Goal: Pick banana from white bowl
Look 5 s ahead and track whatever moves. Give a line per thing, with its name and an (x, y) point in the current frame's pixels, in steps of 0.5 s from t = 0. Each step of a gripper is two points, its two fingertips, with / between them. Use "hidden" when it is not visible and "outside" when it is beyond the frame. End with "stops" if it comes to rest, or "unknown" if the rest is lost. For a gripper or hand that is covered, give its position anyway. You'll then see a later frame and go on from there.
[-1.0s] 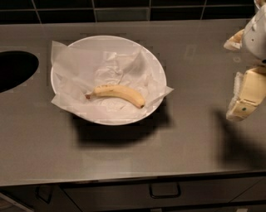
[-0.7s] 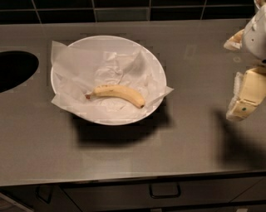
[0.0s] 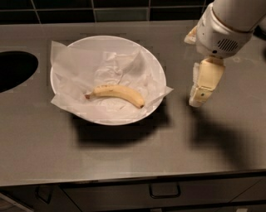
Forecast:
robot gripper: (193, 104)/(186, 41) (178, 101)/(171, 40) (163, 98)/(156, 39) (151, 95)/(145, 40) (145, 92)/(140, 46) (134, 87)/(130, 61) (126, 89)/(123, 67) (125, 93)/(122, 69) (126, 96)/(124, 73) (127, 97)/(125, 75) (128, 96)/(126, 75)

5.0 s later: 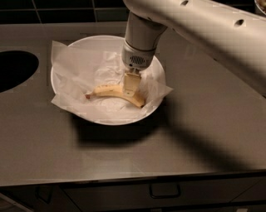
yellow banana: (118, 94) (118, 94) (118, 94) (117, 94) (117, 94) (118, 94) (118, 95) (119, 95) (119, 95) (119, 92) (119, 88)
white paper liner: (108, 82) (108, 82) (108, 82) (107, 82) (107, 82) (108, 83) (108, 85) (108, 86) (108, 88) stops
robot gripper: (128, 96)/(126, 75) (126, 97)/(125, 78) (123, 100)/(123, 81) (123, 102)/(124, 82) (124, 104)/(125, 84) (124, 103)/(125, 86) (123, 102)/(125, 88) (123, 101)/(125, 89) (123, 101)/(126, 88) (124, 95)/(126, 83) (124, 90)/(126, 79)

